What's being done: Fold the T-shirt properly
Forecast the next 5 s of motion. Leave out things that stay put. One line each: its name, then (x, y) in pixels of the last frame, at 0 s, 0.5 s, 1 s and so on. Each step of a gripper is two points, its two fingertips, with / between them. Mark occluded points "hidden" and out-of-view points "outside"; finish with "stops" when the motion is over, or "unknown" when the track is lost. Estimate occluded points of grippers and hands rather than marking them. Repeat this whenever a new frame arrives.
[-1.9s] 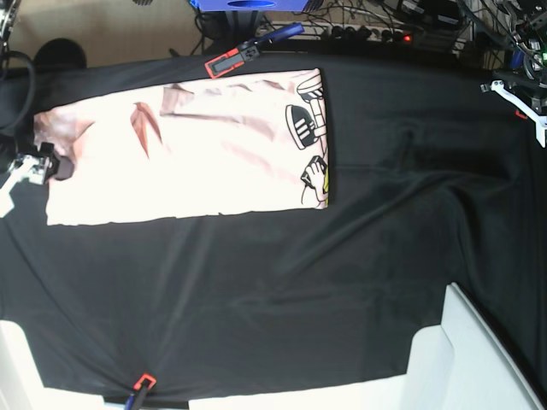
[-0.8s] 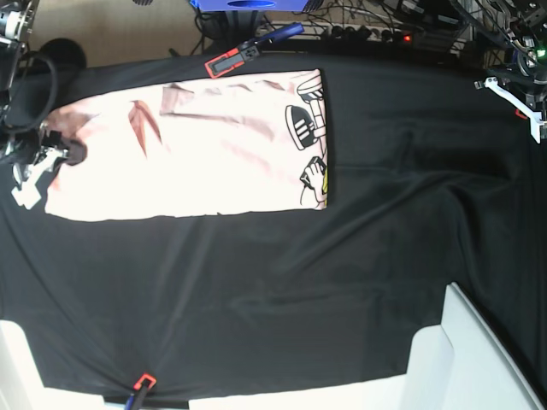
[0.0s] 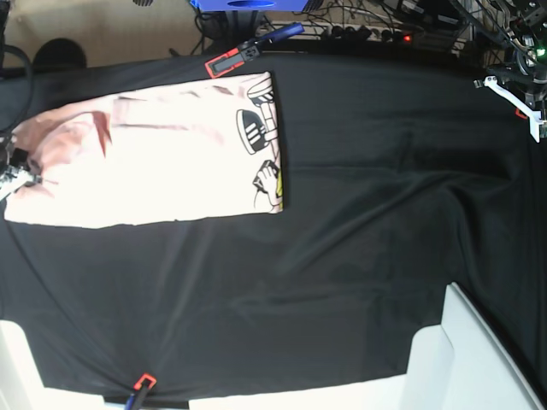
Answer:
pale pink printed T-shirt: (154, 155) (175, 152) (192, 151) (204, 150) (213, 149) (215, 149) stops
robot's right gripper: (37, 176)/(34, 175) (86, 183)/(82, 181) (156, 158)/(152, 157) (217, 155)/(212, 154) (237, 147)/(233, 147) (277, 152)/(251, 152) (217, 173)/(216, 172) (185, 153)/(184, 153) (206, 148)/(206, 147) (233, 166)/(233, 166) (238, 198)/(238, 198)

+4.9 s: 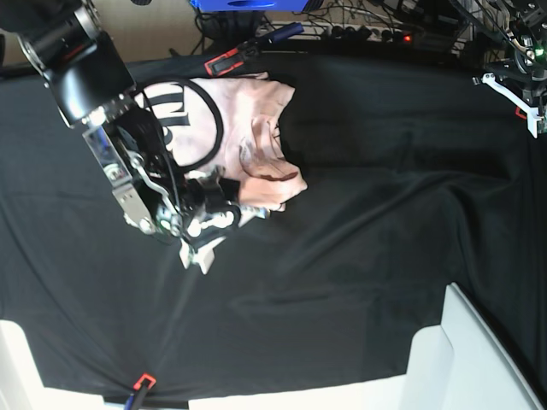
robot's left gripper: (508, 91)/(508, 91) (497, 95)/(497, 95) (434, 139)/(416, 137) (408, 131)/(393, 132) (410, 130)/(389, 133) (378, 140)/(344, 145) (317, 145)/(283, 136) (290, 138)/(259, 134) (253, 142)/(222, 136) (242, 142)/(216, 137) (232, 139)/(229, 139)
robot's right gripper: (236, 196)/(235, 196) (236, 226)/(235, 226) (139, 206)/(138, 206) (140, 196)/(139, 196) (141, 183)/(140, 183) (134, 176)/(133, 176) (125, 168)/(124, 168) (123, 175)/(123, 175) (124, 175)/(123, 174) (124, 174)/(124, 174) (125, 170)/(124, 170)

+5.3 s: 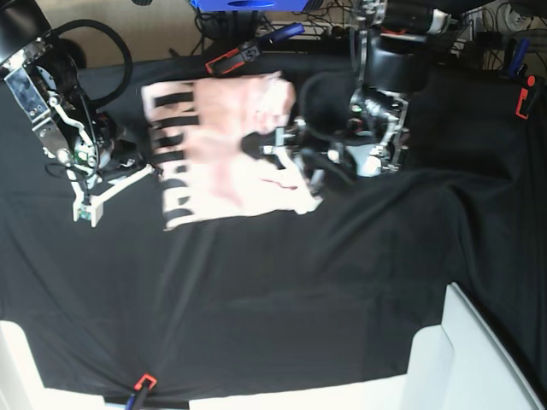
pale pink printed T-shirt: (226, 149) (291, 184) (303, 195) (301, 226) (286, 228) (268, 216) (261, 209) (267, 211) (273, 217) stops
robot's left gripper: (252, 141)/(249, 141) (312, 185)/(307, 184) (326, 206)/(322, 204) (318, 247)/(315, 242) (300, 233)/(298, 228) (270, 225)/(269, 220) (267, 217)/(265, 212) (272, 223)/(270, 217) (289, 261)/(287, 224) (277, 317)/(272, 272) (376, 244)/(376, 244)
robot's right gripper: (124, 170)/(124, 170) (125, 172)/(125, 172) (126, 171)/(125, 171) (126, 172)/(125, 172) (125, 172)/(125, 171) (126, 175)/(126, 174) (126, 179)/(125, 179) (131, 177)/(131, 176) (131, 177)/(131, 176) (133, 177)/(132, 177) (193, 191)/(192, 191)

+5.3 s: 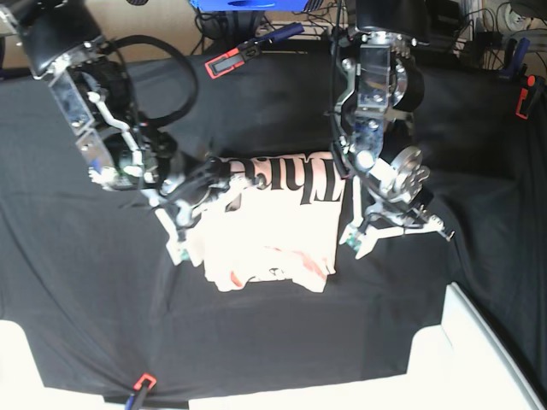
robot's left gripper: (406, 209)/(406, 209) (333, 191)/(333, 191) (331, 161)/(331, 160) (344, 175)/(344, 175) (309, 193)/(308, 193) (347, 168)/(347, 168) (365, 219)/(365, 219) (370, 224)/(370, 224) (373, 237)/(372, 237) stops
robot's right gripper: (239, 198)/(239, 198) (243, 188)/(242, 188) (227, 171)/(226, 171) (238, 183)/(238, 183) (236, 188)/(235, 188) (227, 180)/(227, 180) (259, 203)/(258, 203) (260, 173)/(259, 173) (283, 178)/(282, 178) (314, 185)/(314, 186) (304, 171)/(304, 171)

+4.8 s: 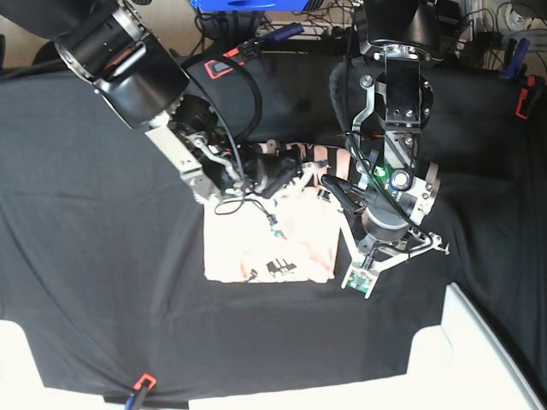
robot's left gripper: (374, 236)/(373, 236) (372, 237)/(372, 236) (335, 267)/(335, 267) (307, 224)/(307, 223) (368, 257)/(367, 257) (435, 259)/(435, 258) (437, 204)/(437, 204) (442, 105)/(442, 105) (425, 21)/(425, 21) outside outside
robot's right gripper: (301, 172)/(300, 172) (273, 229)/(273, 229) (221, 248)/(220, 248) (220, 242)/(220, 242) (202, 265)/(202, 265) (132, 265)/(131, 265) (76, 211)/(75, 211) (63, 122)/(63, 122) (94, 42)/(93, 42) outside (129, 4)/(129, 4)

